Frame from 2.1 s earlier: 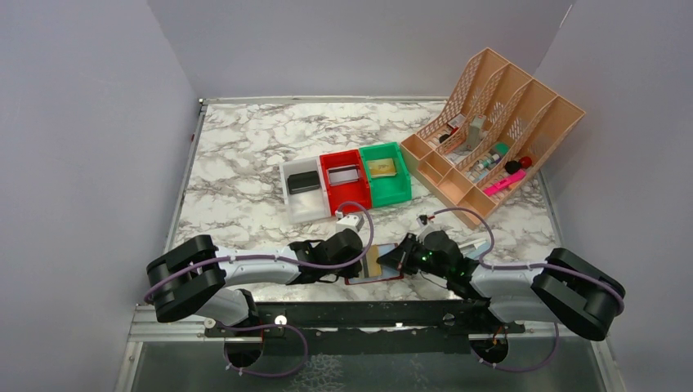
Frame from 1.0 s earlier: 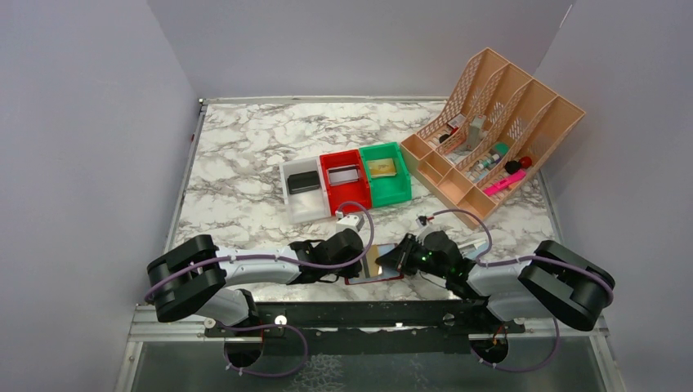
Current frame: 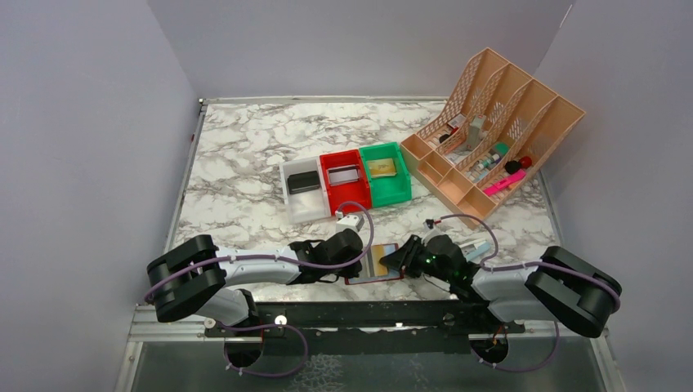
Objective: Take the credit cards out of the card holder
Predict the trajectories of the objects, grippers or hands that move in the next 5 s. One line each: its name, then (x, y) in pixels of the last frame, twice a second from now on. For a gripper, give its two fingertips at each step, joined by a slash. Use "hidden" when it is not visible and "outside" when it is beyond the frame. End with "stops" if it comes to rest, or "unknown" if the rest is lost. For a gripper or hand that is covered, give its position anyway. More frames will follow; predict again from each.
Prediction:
gold card with black stripe: (378, 261) (377, 261) (381, 254) (387, 248) (390, 242) (394, 211) (390, 184) (381, 175) hidden hidden hidden
robot's left gripper: (361, 267)/(361, 267) (361, 268)/(361, 268) (352, 269)/(353, 270) (336, 265)/(356, 270) (318, 240)/(349, 243) (291, 220)/(324, 222) (278, 218)/(312, 220) stops
robot's right gripper: (382, 260)/(385, 262) (380, 261)/(381, 261) (386, 255)/(386, 255) (392, 248)/(392, 248) (393, 248)/(393, 248) (399, 215)/(400, 215) (396, 173)/(396, 173) (390, 161)/(390, 160) (384, 165)/(384, 165) stops

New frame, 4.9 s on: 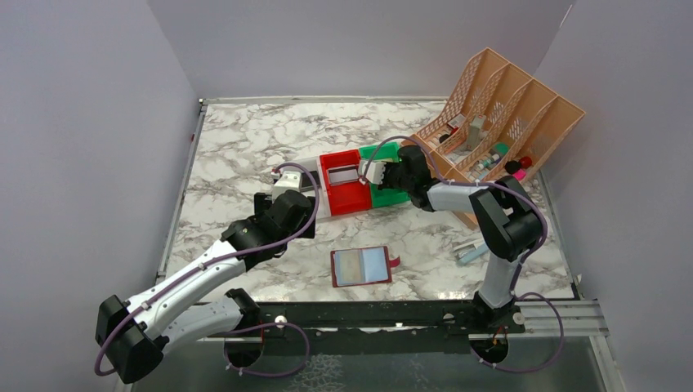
robot's left gripper: (274, 217)/(308, 220) (274, 218)/(307, 220) (275, 218)/(308, 221) (277, 219)/(310, 223) (274, 216)/(307, 219) (271, 216)/(305, 217) (268, 213)/(302, 213) (268, 214)/(302, 213) (269, 215)/(303, 215) (290, 230)/(321, 230) (316, 249)/(342, 248)
robot's right gripper: (381, 169)/(382, 166) (382, 173)/(383, 165) (383, 174)/(385, 164) (383, 156)/(392, 143) (384, 188)/(399, 181) (367, 244)/(381, 241) (349, 263)/(365, 260) (341, 268)/(357, 264) (346, 262)/(349, 262) stops

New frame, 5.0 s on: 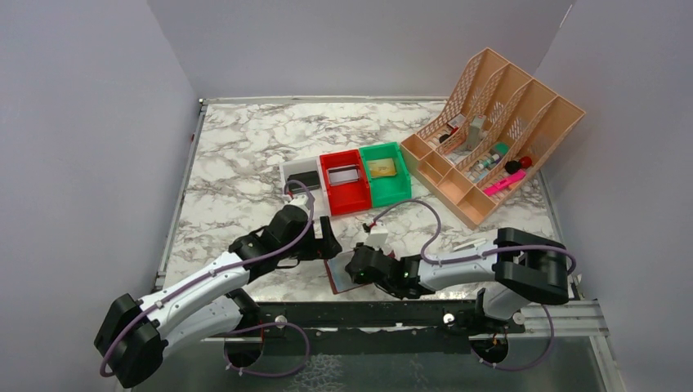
robot's left gripper: (316, 249)/(341, 248) (326, 255)/(348, 253) (339, 262)/(354, 261) (348, 258)/(359, 256) (351, 264)/(360, 263) (369, 265)/(380, 265) (374, 266)/(390, 267) (352, 256)/(371, 256) (319, 259)/(339, 256) (330, 265)/(348, 266) (342, 269)/(350, 269)
robot's right gripper: (347, 267)/(347, 267) (347, 265)/(347, 265) (349, 265)/(349, 265) (352, 265)/(354, 265) (365, 257)/(371, 258) (393, 253)/(398, 255) (402, 254)/(408, 256) (387, 252)/(392, 252) (354, 261)/(358, 260) stops

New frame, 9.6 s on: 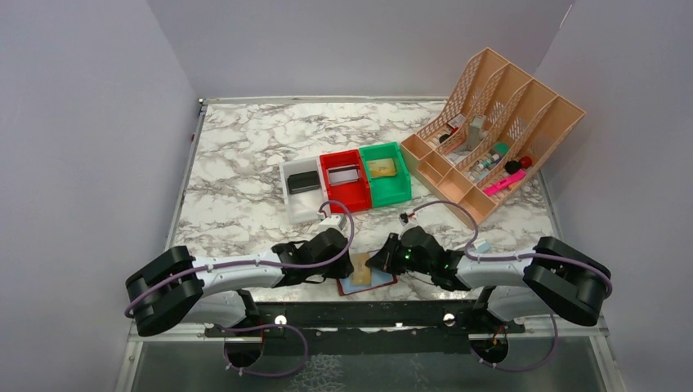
robot's left gripper: (346, 269)/(353, 269) (346, 268)/(352, 269) (346, 268)/(351, 269) (346, 269)/(351, 269) (346, 269)/(351, 269) (347, 268)/(351, 269) (348, 268)/(352, 269) (348, 269)/(352, 269) (340, 269)/(349, 270) (356, 273)/(361, 274) (358, 275)/(360, 276)

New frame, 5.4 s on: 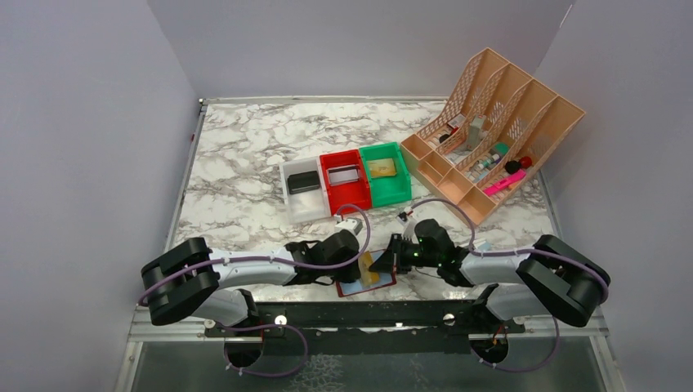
gold card: (369, 269) (375, 258) (377, 260) (377, 256) (386, 232) (384, 210) (382, 188) (380, 177) hidden (382, 167) hidden
robot's left gripper: (358, 275)/(360, 276) (354, 276)/(358, 276) (342, 273)/(357, 276) (339, 270)/(360, 275) (327, 241)/(358, 248) (297, 236)/(329, 238) (295, 239)/(327, 240) stops
robot's right gripper: (371, 268)/(371, 268) (380, 258)/(380, 258) (381, 262)/(381, 262) (380, 261)/(380, 261) (390, 233)/(390, 233) (403, 205)/(403, 205) (389, 166)/(389, 166) (386, 162)/(386, 162) (384, 167)/(384, 167) (383, 170)/(384, 167) (384, 176)/(389, 163)

